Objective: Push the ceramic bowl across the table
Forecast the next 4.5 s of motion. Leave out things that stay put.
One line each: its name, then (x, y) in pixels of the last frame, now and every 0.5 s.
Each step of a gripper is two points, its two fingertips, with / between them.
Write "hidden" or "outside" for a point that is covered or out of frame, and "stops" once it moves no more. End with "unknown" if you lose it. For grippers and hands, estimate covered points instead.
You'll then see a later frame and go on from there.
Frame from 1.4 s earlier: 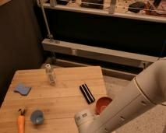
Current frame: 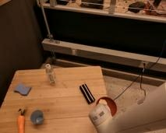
red ceramic bowl: (107, 107) (105, 107) (104, 108) (104, 108) (104, 108) (104, 108) (108, 104) (113, 116) (124, 118) (125, 117)
robot's right gripper: (98, 116)/(99, 99) (100, 115)/(105, 100) (97, 115)/(104, 100) (92, 121)/(101, 106) (89, 122)/(100, 108) (94, 119)/(103, 105) (99, 112)/(108, 100) (122, 103)/(134, 93) (157, 109)/outside (161, 111)/outside

